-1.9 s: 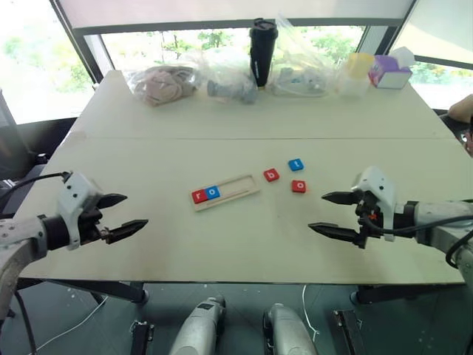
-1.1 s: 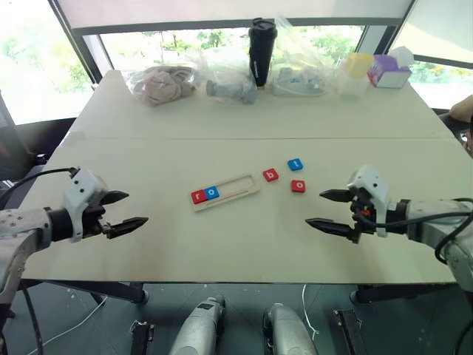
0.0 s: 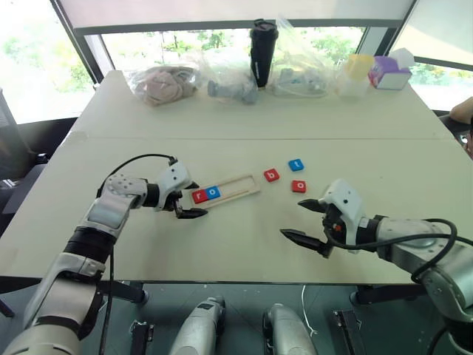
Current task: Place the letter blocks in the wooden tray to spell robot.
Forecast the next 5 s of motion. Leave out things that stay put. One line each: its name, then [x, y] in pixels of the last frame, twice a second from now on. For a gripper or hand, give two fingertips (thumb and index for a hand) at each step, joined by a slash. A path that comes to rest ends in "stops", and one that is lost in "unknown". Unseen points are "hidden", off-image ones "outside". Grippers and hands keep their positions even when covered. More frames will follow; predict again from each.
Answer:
wooden tray: [225, 192] [224, 198] [222, 208] [221, 212] [215, 213] [216, 213] [219, 212] stops
red letter r block: [200, 196] [199, 200] [197, 207] [195, 212] [189, 212] [190, 211] [192, 211] stops
blue letter o block: [212, 192] [213, 197] [212, 206] [210, 210] [204, 210] [205, 210] [207, 209] stops
red letter b block: [271, 175] [270, 175] [271, 175] [268, 175] [261, 175] [266, 170] [290, 167] [291, 192] [293, 212] stops
red letter o block: [299, 186] [298, 186] [298, 186] [294, 186] [288, 185] [289, 185] [292, 185] stops
left gripper: [200, 186]/[208, 212] [199, 190]/[205, 215] [198, 197]/[200, 223] [189, 189]/[192, 221] [168, 170]/[177, 203] [167, 171]/[180, 204] [177, 181]/[188, 214] [188, 181]/[197, 215] [196, 182]/[204, 215] [193, 194]/[198, 229] [191, 201]/[196, 238]
right gripper: [297, 203]/[280, 230] [307, 201]/[289, 227] [310, 180]/[288, 201] [295, 163]/[271, 178] [272, 163]/[251, 178] [271, 164]/[257, 172] [295, 163]/[282, 167] [298, 186]/[282, 188] [304, 203]/[282, 203] [304, 197]/[291, 215] [299, 199]/[291, 218]
human hand: outside [466, 134]/[463, 144] outside [464, 133]/[461, 141] [457, 127]/[451, 131] [459, 127]/[452, 130] [464, 130]/[457, 133] stops

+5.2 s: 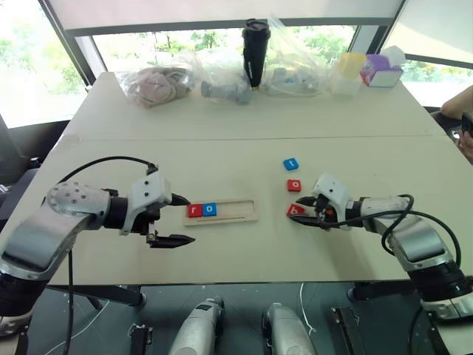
red letter b block: [296, 212] [273, 210] [243, 209] [223, 208] [221, 207] stops
red letter o block: [294, 185] hidden hidden hidden hidden hidden [292, 185] [288, 184] [290, 183] [288, 196] [286, 209]
left gripper: [191, 203]/[196, 240] [184, 201]/[190, 236] [175, 198]/[184, 232] [169, 196]/[180, 228] [169, 195]/[181, 226] [171, 193]/[184, 224] [180, 183]/[193, 215] [195, 172]/[208, 203] [197, 175]/[208, 206] [206, 176]/[215, 209] [215, 178]/[222, 212]
right gripper: [296, 201]/[289, 217] [271, 202]/[267, 216] [241, 201]/[239, 215] [220, 199]/[219, 214] [217, 198]/[216, 213] [219, 186]/[216, 204] [250, 136]/[233, 158] [311, 163]/[287, 172] [299, 179]/[274, 186] [296, 193]/[277, 200] [294, 207]/[279, 214]

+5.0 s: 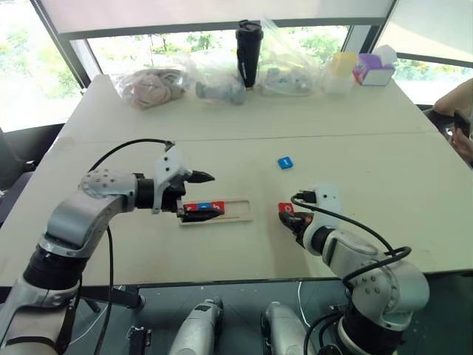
red letter o block: [286, 209] [288, 212] [286, 215] [287, 215] [271, 201] [251, 197] [236, 205] [233, 206] stops
left gripper: [215, 178]/[222, 212] [211, 184]/[218, 217] [205, 195]/[211, 230] [203, 203]/[210, 240] [189, 200]/[198, 234] [181, 195]/[191, 229] [182, 195]/[193, 228] [185, 194]/[196, 228] [185, 193]/[196, 227] [188, 186]/[200, 219] [196, 156]/[213, 187]
right gripper: [294, 207]/[279, 214] [300, 205]/[287, 218] [308, 199]/[297, 226] [294, 203]/[292, 229] [274, 192]/[272, 211] [254, 190]/[252, 205] [238, 196]/[237, 212] [234, 197]/[234, 213] [235, 176]/[231, 197] [250, 146]/[238, 170] [299, 147]/[277, 156]

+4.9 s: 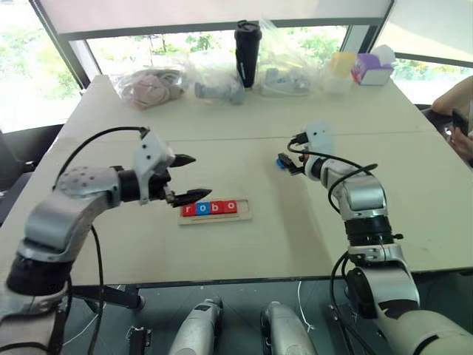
blue letter t block: [284, 163] [284, 162] [294, 171] [307, 192] [301, 205] [296, 218] [296, 217] [296, 217] [285, 212] [263, 197] [248, 203]
left gripper: [196, 159]/[212, 190] [197, 146]/[215, 174] [203, 157]/[218, 188] [212, 173]/[222, 208] [212, 178]/[219, 213] [212, 183]/[217, 218] [210, 196]/[209, 236] [203, 197]/[206, 236] [195, 195]/[199, 232] stops
right gripper: [302, 144]/[279, 155] [291, 157]/[271, 164] [298, 168]/[284, 172] [314, 179]/[297, 185] [316, 168]/[294, 180] [318, 158]/[292, 176] [299, 192]/[297, 223] [294, 208]/[297, 229] [284, 203]/[285, 218] [261, 190]/[262, 205] [246, 195]/[247, 210]

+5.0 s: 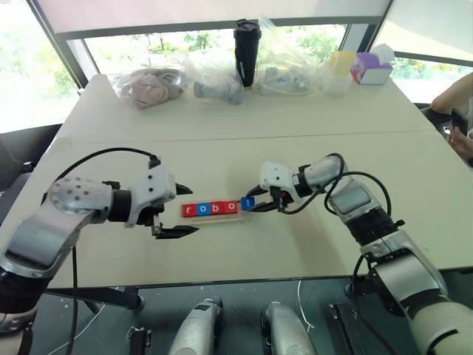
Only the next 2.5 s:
left gripper: [193, 192]/[199, 229] [194, 191]/[201, 227] [196, 189]/[203, 225] [196, 188]/[204, 223] [197, 185]/[205, 221] [197, 184]/[205, 219]
right gripper: [246, 195]/[247, 210] [242, 195]/[244, 213] [238, 195]/[241, 216] [239, 186]/[241, 217] [241, 182]/[241, 213] [242, 180]/[242, 210]

